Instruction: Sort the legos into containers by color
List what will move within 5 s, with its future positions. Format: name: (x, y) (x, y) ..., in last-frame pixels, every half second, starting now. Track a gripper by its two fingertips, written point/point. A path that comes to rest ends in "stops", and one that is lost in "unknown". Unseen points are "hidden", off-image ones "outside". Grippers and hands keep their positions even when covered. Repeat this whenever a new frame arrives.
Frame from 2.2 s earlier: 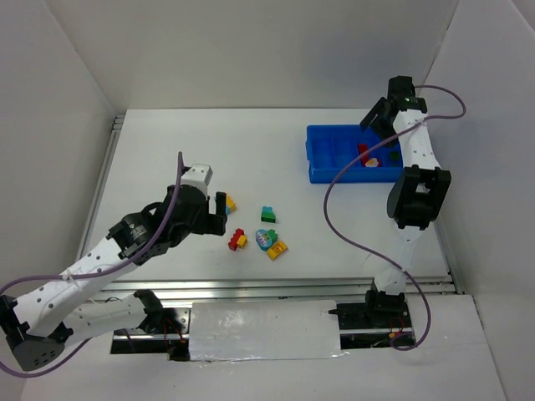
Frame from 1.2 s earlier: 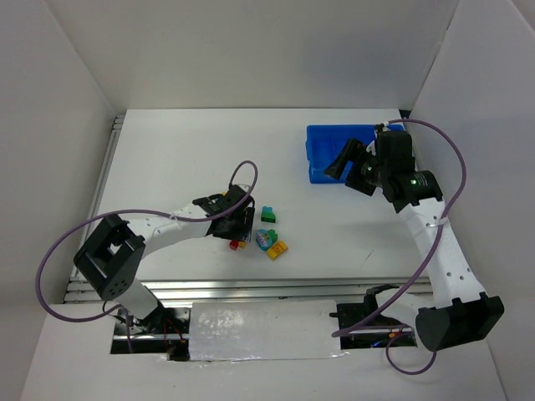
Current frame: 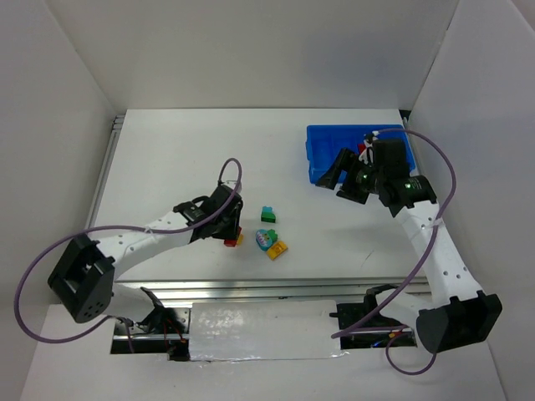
long red lego brick: (232, 237) (232, 235) (229, 237) (227, 239) (227, 241) hidden (258, 216) (262, 212) (263, 205) (273, 201) (279, 209)
small square yellow lego brick: (238, 239) (238, 237) hidden hidden hidden hidden (263, 222) (269, 220) (270, 213) (280, 207) (286, 213)
robot's left gripper: (227, 232)/(237, 234) (225, 231)/(236, 233) (224, 239)/(235, 240) (221, 237)/(240, 240) (217, 241)/(239, 244) (223, 240)/(238, 242) (245, 223)/(256, 231) (262, 215)/(272, 226) (263, 213)/(274, 225) (260, 212)/(274, 234) (266, 211)/(277, 233)
robot's right gripper: (317, 182)/(337, 192) (286, 201)/(304, 209) (278, 207)/(297, 215) (283, 202)/(303, 210) (286, 202)/(306, 210) (288, 201)/(308, 209) (287, 194)/(303, 207) (263, 211)/(277, 219) (266, 213)/(274, 217) (285, 195)/(290, 196) (292, 222)/(290, 217)

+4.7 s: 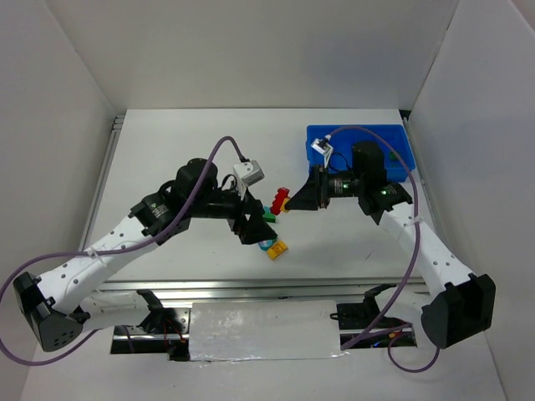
long red lego brick: (279, 200) (279, 212) (281, 221) (280, 230) (281, 230) (282, 223) (286, 206) (304, 179) (313, 163) (312, 163) (315, 159)
small square yellow lego brick: (285, 205) (287, 217) (290, 225) (288, 235) (288, 236) (287, 231) (292, 215) (306, 191) (313, 176) (312, 176) (316, 172)
robot's left gripper: (264, 212)/(276, 234) (270, 214)/(281, 234) (281, 220)/(283, 228) (281, 229)/(283, 238) (282, 229)/(283, 237) (282, 225)/(283, 237) (269, 201)/(282, 221) (281, 184)/(289, 198) (305, 174)/(308, 188) (308, 170)/(309, 180) (312, 166)/(313, 174)
robot's right gripper: (286, 205)/(288, 203) (289, 228)/(287, 222) (287, 228)/(284, 216) (288, 221)/(286, 208) (285, 225)/(284, 213) (279, 225)/(279, 218) (287, 202)/(289, 197) (310, 175)/(311, 169) (318, 162)/(319, 156) stops

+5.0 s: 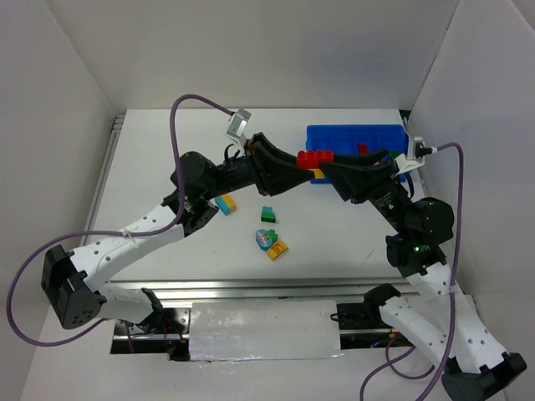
long red lego brick: (315, 159) (309, 183) (299, 210) (291, 222) (292, 219) (298, 206) (324, 153) (372, 141) (364, 150) stops
small square yellow lego brick: (316, 172) (309, 196) (295, 221) (286, 232) (287, 229) (284, 223) (275, 216) (256, 209) (251, 214) (269, 206) (286, 197)
robot's left gripper: (312, 166)/(313, 174) (302, 187)/(304, 197) (291, 209)/(291, 221) (283, 221)/(282, 233) (286, 218)/(286, 230) (283, 219)/(283, 230) (272, 210)/(274, 222) (250, 204)/(256, 214) (245, 210)/(253, 218) (253, 203)/(261, 209) (283, 193)/(285, 200)
robot's right gripper: (317, 161)/(319, 153) (306, 186)/(314, 169) (299, 202)/(304, 180) (295, 225)/(296, 207) (289, 226)/(289, 216) (300, 208)/(303, 200) (322, 155)/(331, 156) (370, 138)/(379, 142) (363, 148)/(377, 154) (328, 139)/(346, 151) (299, 200)/(292, 187)

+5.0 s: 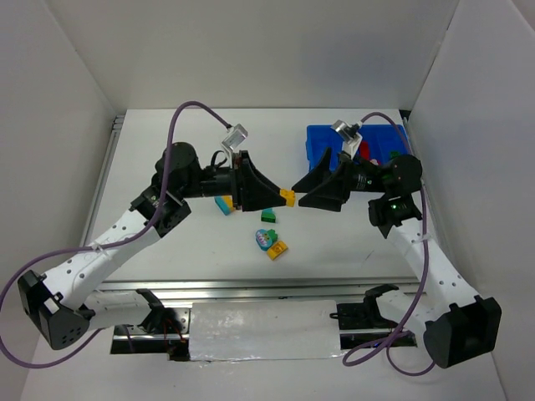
small square yellow lego brick: (287, 197) (290, 199) (291, 199) (293, 187) (326, 153) (332, 150) (337, 147) stops
robot's left gripper: (283, 193)/(285, 200) (287, 195)/(288, 202) (287, 197)/(289, 204) (271, 181)/(288, 193) (219, 179)/(247, 177) (212, 190)/(241, 189) (211, 190)/(240, 190) (190, 201)/(219, 192) (186, 218)/(214, 208) (199, 220)/(226, 213) (200, 220)/(227, 214)
robot's right gripper: (299, 201)/(292, 188) (297, 205)/(291, 194) (291, 201)/(289, 195) (292, 189)/(293, 184) (332, 149)/(340, 154) (345, 133)/(353, 137) (334, 138)/(357, 149) (264, 202)/(290, 203) (271, 256)/(295, 249) (267, 253)/(290, 242) (267, 255)/(283, 244)

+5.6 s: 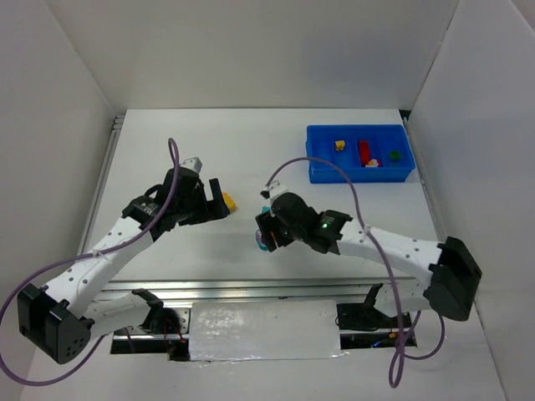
flat orange-yellow lego brick: (274, 240) (324, 153) (343, 148) (341, 156) hidden (341, 156) (341, 156) hidden (341, 156) stops
long yellow lego brick: (228, 201) (228, 201) (228, 201) (228, 201) (227, 203) (226, 206) (256, 201) (271, 209) (271, 214) (272, 213) (288, 207)
long teal lego brick: hidden (222, 205) (222, 205) (222, 205) (221, 206) (219, 208) (249, 200) (266, 204) hidden (268, 205) (283, 200)
robot's left gripper: (200, 216)/(228, 211) (198, 212)/(226, 206) (193, 222)/(221, 217) (197, 220)/(225, 214) (211, 201)/(233, 195) (213, 210)/(228, 205) (251, 198)/(265, 203) (261, 208)/(273, 219) (261, 210)/(272, 222) (251, 198)/(272, 217) (247, 183)/(265, 200)
robot's right gripper: (264, 238)/(282, 228) (322, 144)/(340, 151) (339, 140)/(359, 149) (330, 141)/(355, 152) (293, 175)/(318, 185) (300, 177)/(326, 185) (296, 180)/(317, 194) (272, 191)/(290, 201) (264, 209)/(273, 211) (273, 200)/(281, 201) (291, 203)/(291, 199)

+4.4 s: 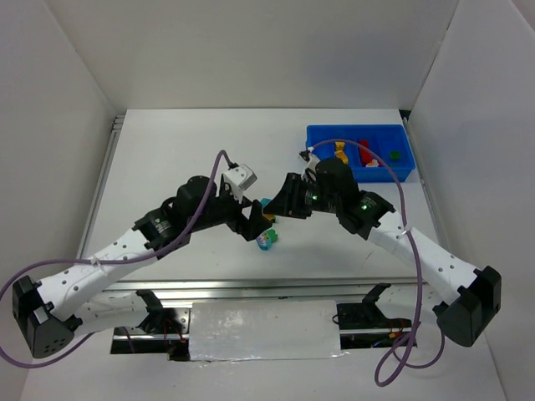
long yellow lego brick: (269, 215) (288, 206) (286, 215) (281, 215) (300, 185) (345, 149) (347, 154) (346, 162) (346, 165) hidden (346, 165)
long teal lego brick: (265, 206) (283, 199) (279, 207) (271, 209) (228, 163) (220, 169) (234, 176) (251, 185) (264, 188) stops
robot's left gripper: (251, 203)/(272, 223) (242, 177)/(263, 195) (267, 204)/(275, 219) (274, 207)/(277, 212) (227, 161)/(235, 164) (217, 167)/(227, 169) (221, 170)/(231, 171) (238, 173)/(246, 174) (261, 188)/(269, 190) (268, 182)/(275, 184) (268, 184)/(272, 186)
robot's right gripper: (265, 208)/(273, 209) (291, 198)/(294, 194) (289, 208)/(287, 203) (282, 210)/(281, 204) (297, 184)/(304, 185) (348, 139)/(357, 143) (343, 134)/(359, 142) (346, 123)/(367, 139) (362, 156)/(379, 175) (292, 186)/(306, 188) (272, 214)/(277, 207)

